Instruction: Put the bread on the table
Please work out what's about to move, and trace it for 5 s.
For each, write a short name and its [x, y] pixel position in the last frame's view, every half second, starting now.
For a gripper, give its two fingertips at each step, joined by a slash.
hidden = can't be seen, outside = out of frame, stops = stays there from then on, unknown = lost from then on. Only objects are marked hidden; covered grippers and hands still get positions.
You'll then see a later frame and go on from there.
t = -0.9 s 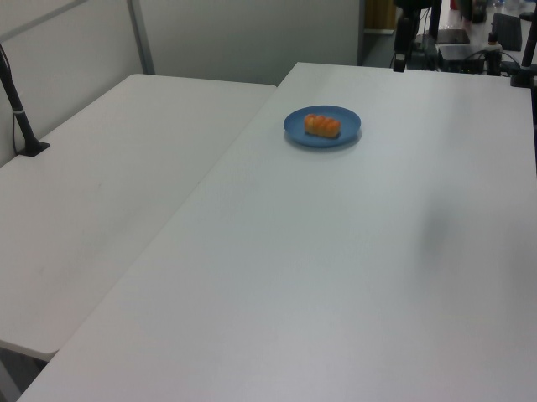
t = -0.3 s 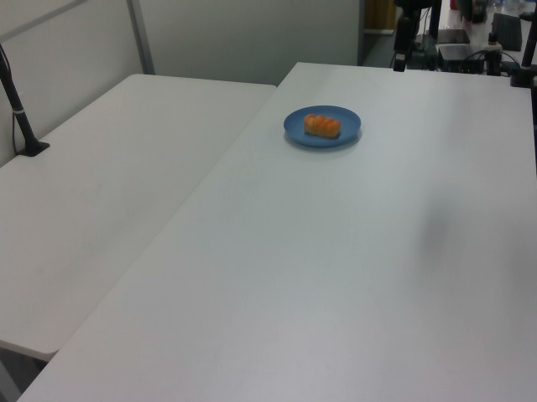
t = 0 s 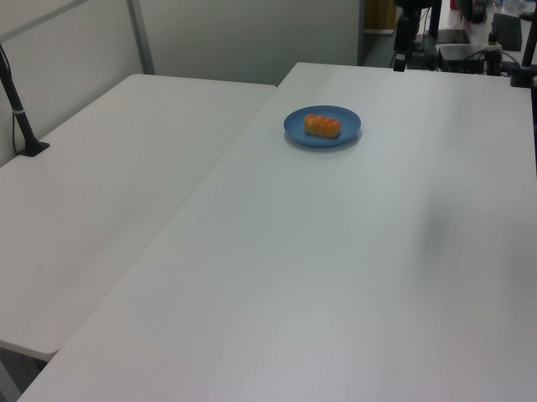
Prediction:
orange ridged bread roll: [322, 126] [322, 126] [322, 126] [322, 126] [322, 126] [322, 126] [322, 126] [322, 126] [322, 126] [321, 120] [332, 91]
gripper: [404, 58]/[398, 71] [405, 59]/[398, 71] [398, 60]/[391, 72] [376, 47]/[366, 59] [348, 62]/[336, 76] [346, 71]/[332, 84] [338, 100]/[323, 113] [333, 112]/[316, 125] [328, 120]/[316, 129] [325, 120]/[318, 125] [331, 88]/[324, 92]

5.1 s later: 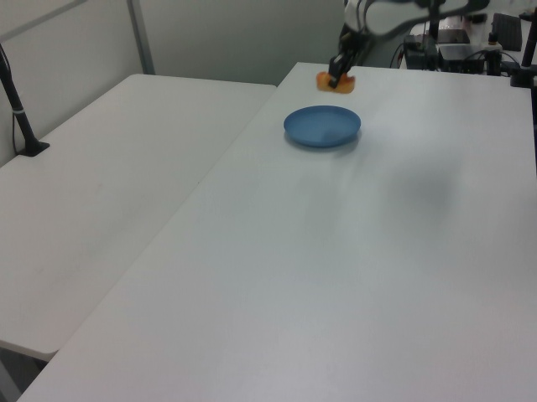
orange ridged bread roll: [336, 83] [384, 61] [432, 61] [456, 82] [450, 103] [446, 110] stops
gripper: [339, 80]/[332, 85] [388, 57]/[384, 62] [436, 57]/[434, 62] [458, 80]/[457, 85] [452, 100]/[449, 106] [447, 107]/[444, 114] [444, 98]/[438, 111] [431, 61]/[421, 72] [434, 34]/[416, 39] [422, 41]/[402, 46] [411, 56]/[397, 66]

